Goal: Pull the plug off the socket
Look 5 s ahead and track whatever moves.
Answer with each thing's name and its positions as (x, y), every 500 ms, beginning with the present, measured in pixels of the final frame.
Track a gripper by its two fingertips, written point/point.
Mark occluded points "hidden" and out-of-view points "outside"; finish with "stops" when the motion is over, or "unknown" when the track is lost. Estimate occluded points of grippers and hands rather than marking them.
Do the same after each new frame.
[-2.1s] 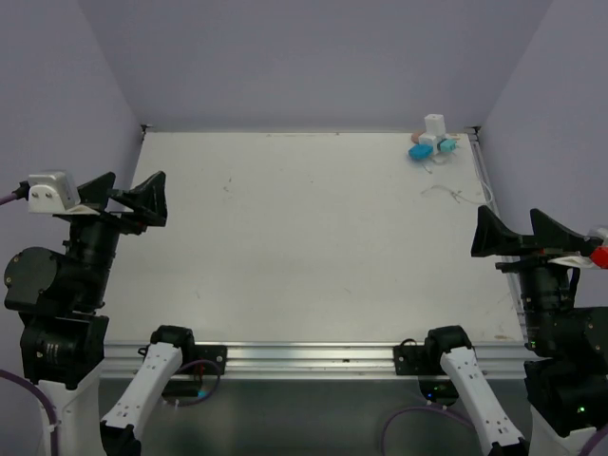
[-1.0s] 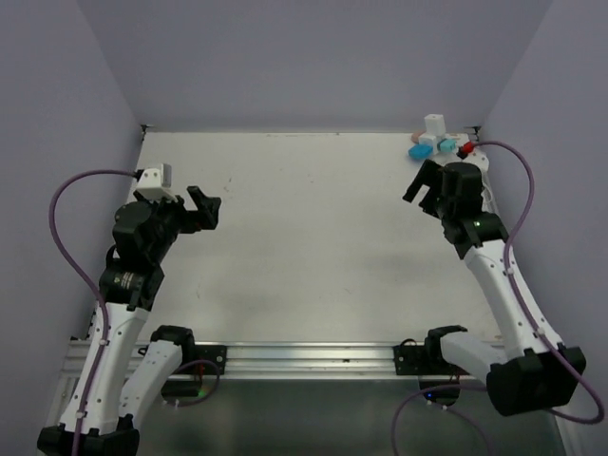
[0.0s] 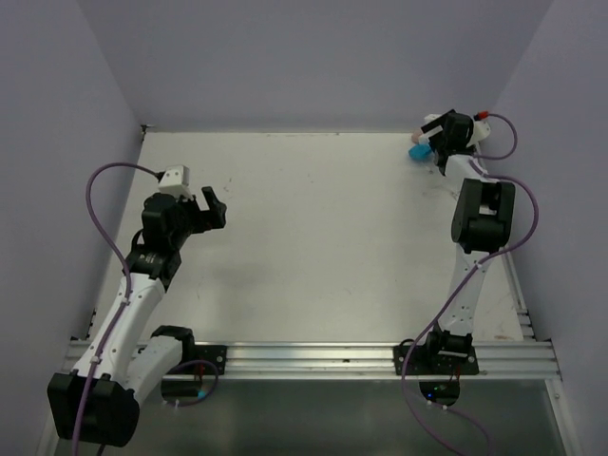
white cube socket: (432, 142) (433, 141) (433, 141) (428, 143) (399, 178) (367, 228) (358, 252) stops
white charger plug: (435, 124) (436, 124) (435, 123) (430, 125) (392, 166) (350, 223) (339, 247) stops
blue plug adapter: (420, 152) (420, 152) (421, 151) (418, 154) (403, 189) (384, 232) (376, 256) (375, 259) stops
teal charger plug: hidden hidden hidden hidden hidden (370, 208) (359, 230) stops
pink plug: (417, 138) (418, 138) (417, 137) (412, 141) (389, 188) (365, 249) (356, 272) stops
thin white cable: (463, 185) (463, 185) (463, 185) (462, 185) (429, 183) (384, 183) (380, 193) stops
robot's left gripper: (191, 209)/(224, 206) (190, 210)/(223, 206) (190, 210)/(222, 206) (189, 209)/(221, 206) (193, 208)/(225, 207) (212, 209)/(241, 213) (270, 237)/(293, 239) (313, 242)/(339, 244) (322, 251)/(345, 252) (331, 247)/(348, 250) (333, 245)/(348, 249)
robot's right gripper: (428, 128)/(442, 151) (427, 134)/(439, 156) (430, 135)/(438, 153) (427, 137)/(435, 152) (397, 166)/(412, 175) (364, 222)/(380, 222) (353, 246)/(368, 242) stops

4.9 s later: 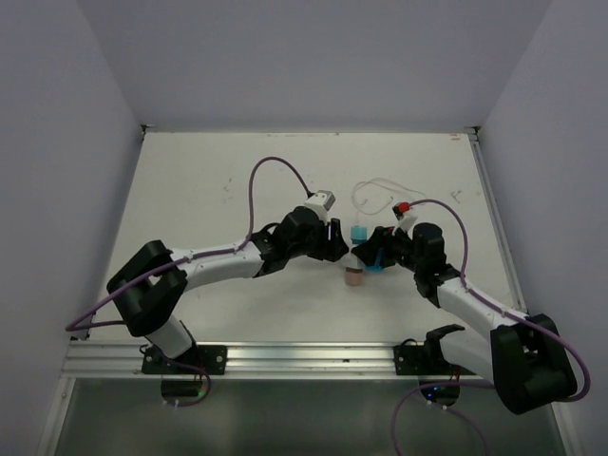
white cube socket: (356, 256) (356, 256) (353, 256) (348, 252) (343, 249) (338, 246) (334, 243) (331, 244) stops
white charger plug: (336, 251) (336, 251) (333, 252) (328, 247) (323, 244) (319, 241) (315, 240) stops
blue plug adapter: (374, 261) (374, 261) (371, 261) (367, 257) (362, 254) (357, 251) (353, 248) stops
teal charger plug: (358, 234) (358, 234) (354, 235) (350, 229) (345, 226) (340, 223) (335, 221) stops
pink plug: (353, 276) (353, 276) (350, 277) (345, 273) (341, 271) (336, 268) (331, 265) stops
robot's left gripper: (332, 245)/(348, 249) (337, 250)/(348, 252) (334, 251)/(343, 252) (330, 247)/(339, 249) (325, 244)/(334, 245) (319, 242)/(328, 243) (315, 240)/(325, 241) stops
robot's right gripper: (353, 249)/(367, 246) (353, 249)/(367, 246) (351, 250)/(365, 246) (347, 246)/(361, 242) (344, 242)/(358, 239) (340, 240)/(354, 238) (336, 238)/(350, 235) (335, 238)/(349, 236) (334, 243)/(348, 240) (334, 243)/(353, 240) (338, 247)/(360, 244)

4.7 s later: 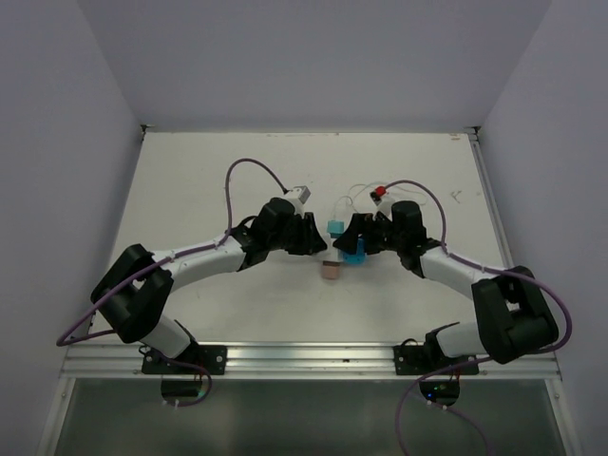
white cube socket: (333, 250) (330, 246) (330, 244) (332, 245) (333, 245) (332, 246) (329, 247) (325, 246) (333, 237) (344, 229) (345, 229)
white charger plug: (314, 245) (312, 243) (312, 242) (314, 244) (314, 244) (314, 245) (311, 246) (307, 247) (306, 229) (286, 201) (258, 179)
blue plug adapter: (353, 253) (351, 246) (351, 240) (352, 239) (352, 239) (351, 240) (348, 241) (345, 241) (352, 237) (362, 235) (363, 235)
teal charger plug: (335, 228) (332, 224) (330, 222) (330, 224) (330, 224) (328, 225) (325, 225) (321, 225) (334, 216) (348, 209) (350, 210)
pink plug: (331, 271) (330, 267) (331, 265) (336, 266) (337, 266) (336, 266) (334, 267) (329, 267) (334, 257) (342, 249) (343, 249)
thin white cable: (371, 197) (369, 197) (368, 197) (367, 197) (367, 197) (366, 197) (365, 197) (363, 197) (370, 192) (377, 188) (378, 187)
robot's left gripper: (316, 244)/(325, 245) (313, 240)/(322, 240) (315, 242)/(324, 241) (316, 243)/(325, 241) (317, 244)/(326, 242) (317, 244)/(326, 242) (313, 245)/(322, 243) (307, 245)/(316, 243) (303, 222)/(312, 219) (288, 207)/(296, 203) (250, 181)/(256, 176)
robot's right gripper: (335, 244)/(355, 241) (339, 249)/(361, 246) (337, 246)/(358, 243) (334, 248)/(353, 246) (332, 249)/(347, 247) (334, 249)/(347, 247) (331, 249)/(345, 247) (327, 249)/(340, 247) (340, 238)/(355, 239) stops

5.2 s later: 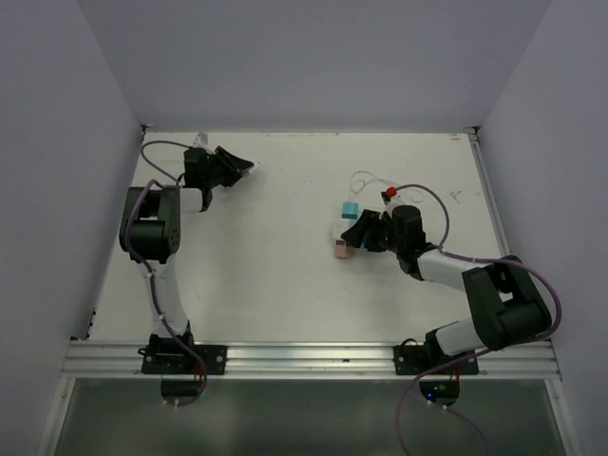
white cube socket: (345, 229) (345, 229) (345, 232) (345, 238) (347, 243) (351, 248) (351, 251) (351, 251) (349, 248) (348, 240) (349, 239)
blue plug adapter: (363, 235) (363, 235) (363, 238) (364, 243) (366, 251) (370, 262) (371, 267) (371, 267) (367, 264) (365, 257) (365, 256)
teal charger plug: (350, 210) (350, 210) (350, 213) (350, 219) (354, 225) (363, 231) (366, 236) (366, 236) (363, 232) (363, 224) (365, 222)
pink plug: (343, 249) (343, 249) (344, 252) (344, 258) (343, 263) (342, 267) (340, 268) (340, 268) (338, 265) (336, 256) (335, 254)
thin white cable: (378, 187) (378, 187) (378, 188) (378, 190) (378, 193) (380, 197) (382, 199) stops
robot's left gripper: (248, 170)/(252, 165) (235, 174)/(249, 158) (212, 195)/(232, 178) (256, 242)/(282, 234) (284, 246)/(310, 243) (297, 243)/(324, 244) (310, 244)/(337, 251) (310, 247)/(337, 255) (309, 256)/(334, 263) (303, 250)/(327, 259) (303, 248)/(327, 260)
robot's right gripper: (344, 236)/(359, 238) (344, 237)/(358, 238) (344, 239)/(359, 240) (344, 246)/(359, 247) (343, 252)/(364, 254) (352, 254)/(378, 256) (364, 245)/(392, 248) (354, 251)/(378, 255) (348, 254)/(367, 257) (352, 248)/(360, 249) (352, 245)/(360, 248)

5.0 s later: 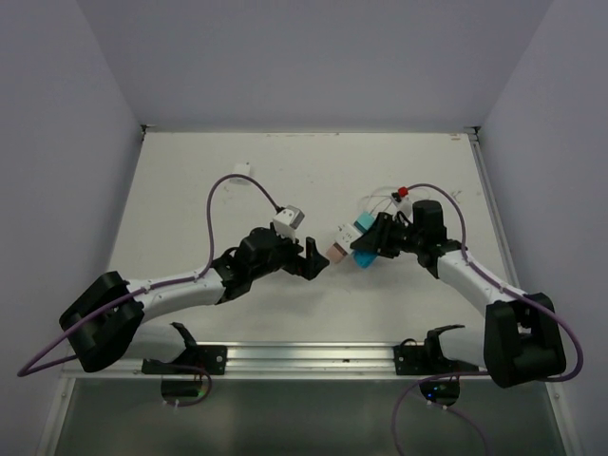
white cube socket: (349, 238) (339, 242) (332, 244) (327, 246) (324, 246) (317, 245) (310, 244) (306, 241) (301, 238) (279, 232) (280, 238)
blue plug adapter: (365, 256) (358, 260) (352, 262) (348, 263) (345, 263) (338, 259) (331, 253) (327, 249) (327, 247) (340, 246) (380, 230)
teal charger plug: (365, 222) (353, 225) (343, 224) (337, 225) (334, 225) (325, 223) (315, 221) (310, 217) (304, 215) (280, 210) (282, 215)
pink plug: (335, 254) (327, 260) (320, 264) (315, 267) (311, 267) (305, 266) (298, 265) (295, 263) (292, 261) (274, 255) (273, 260)
thin white cable: (385, 199) (384, 201) (379, 202) (376, 203) (374, 203) (367, 205) (358, 207) (353, 207) (348, 208) (333, 210) (334, 212)
robot's left gripper: (304, 248)/(328, 260) (304, 243)/(325, 249) (308, 245)/(325, 252) (314, 245)/(328, 254) (318, 246)/(326, 252) (318, 249)/(324, 253) (301, 248)/(308, 249) (299, 244)/(305, 244) (297, 243)/(302, 244) (274, 236)/(279, 234) (274, 242)/(280, 241)
robot's right gripper: (352, 246)/(360, 248) (344, 251)/(350, 251) (338, 252)/(342, 251) (334, 256)/(337, 253) (331, 256)/(334, 253) (331, 257)/(333, 254) (328, 259)/(334, 251) (324, 248)/(328, 244) (322, 249)/(323, 248) (332, 249)/(333, 248) (381, 229)/(384, 231)

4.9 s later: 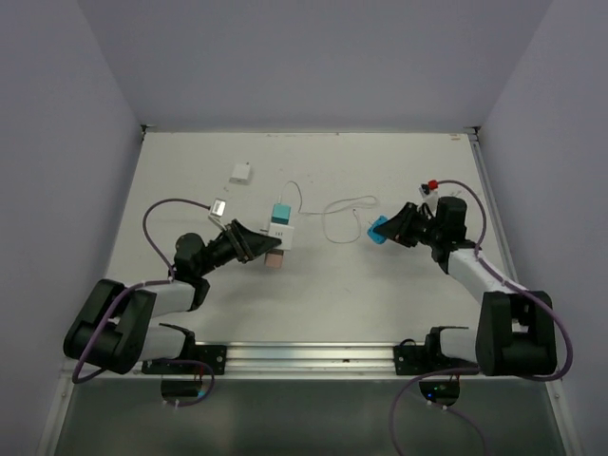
white cube socket: (280, 237) (281, 248) (283, 252) (299, 258) (306, 261) (308, 261) (305, 269) (301, 278) (300, 280) (303, 275) (306, 265)
blue plug adapter: (378, 230) (390, 231) (392, 233) (392, 233) hidden hidden hidden (392, 233) stops
teal charger plug: (281, 214) (284, 226) (287, 229) (306, 236) (315, 238) (315, 238) (326, 211) (337, 183) (342, 166) (345, 183) (351, 203)
pink plug: (274, 258) (273, 271) (273, 274) (286, 279) (292, 281) (293, 281) (289, 288) (286, 296) (285, 298) (287, 292) (291, 281)
thin white cable: (333, 212) (336, 215) (337, 215) (343, 217) (348, 219) (350, 219) (354, 211) (359, 204) (370, 193) (370, 201) (371, 207)
robot's left gripper: (274, 241)/(279, 240) (275, 252)/(280, 251) (276, 255)/(281, 255) (290, 260)/(294, 261) (300, 261)/(304, 265) (301, 262)/(305, 265) (300, 261)/(303, 265) (296, 262)/(300, 265) (292, 283)/(297, 282) (294, 277)/(300, 277) (296, 267)/(304, 267)
robot's right gripper: (375, 229)/(378, 231) (387, 230)/(390, 233) (393, 223)/(413, 239) (364, 218)/(383, 223) (323, 242)/(334, 234) (308, 243)/(314, 237) (305, 239)/(307, 237) (316, 216)/(316, 215) (335, 168)/(339, 167) (339, 190)/(345, 192) (344, 200)/(365, 204)

